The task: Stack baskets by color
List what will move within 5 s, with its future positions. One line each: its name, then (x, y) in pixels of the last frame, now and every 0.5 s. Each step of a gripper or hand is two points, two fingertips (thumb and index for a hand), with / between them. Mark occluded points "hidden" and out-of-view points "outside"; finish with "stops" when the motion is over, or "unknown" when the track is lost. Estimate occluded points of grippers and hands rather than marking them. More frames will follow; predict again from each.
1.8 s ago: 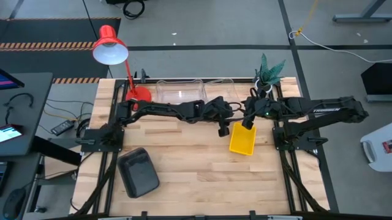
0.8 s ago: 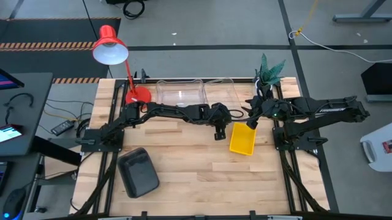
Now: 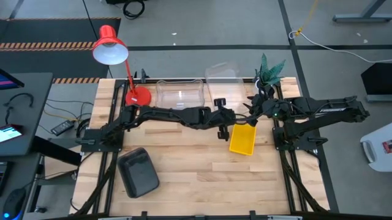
clear plastic basket: (227, 89) (219, 81) (204, 73) (191, 81) (184, 92) (181, 95) (178, 97) stops
robot's left gripper: (231, 115)/(231, 116) (231, 105)/(231, 106) (224, 91)/(224, 92) (214, 93)/(214, 94) (205, 104)/(205, 104) (200, 100)/(200, 100) (197, 87)/(197, 87) (202, 84)/(202, 84) (204, 88)/(204, 88) (198, 91)/(199, 91) (197, 91)/(202, 92)
robot's right gripper: (243, 104)/(246, 98) (244, 102)/(248, 96) (241, 106)/(244, 101) (240, 109)/(244, 103) (254, 83)/(259, 78) (260, 79)/(266, 74) (261, 79)/(267, 74) (262, 78)/(268, 73) (259, 81)/(264, 76) stops

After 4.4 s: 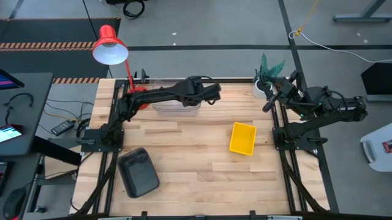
robot's left gripper: (198, 91)/(198, 91) (198, 91)/(202, 91) (195, 94)/(201, 98) (192, 103)/(193, 107) (194, 112)/(194, 115) (191, 122)/(191, 123) (176, 127)/(176, 127) (160, 138)/(160, 138) (152, 138)/(152, 138) (146, 143)/(146, 144) (147, 143)/(147, 144)
robot's right gripper: (257, 83)/(262, 77) (257, 83)/(262, 77) (256, 84)/(261, 78) (250, 99)/(253, 92) (249, 115)/(250, 109) (251, 118)/(251, 112) (250, 123)/(250, 116) stops

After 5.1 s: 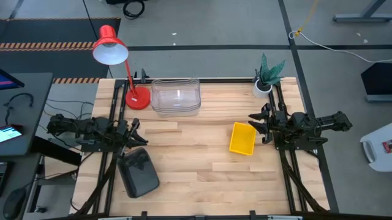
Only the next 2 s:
human hand: outside outside (1, 215)/(8, 204) (2, 191)/(12, 189) (1, 199)/(7, 191)

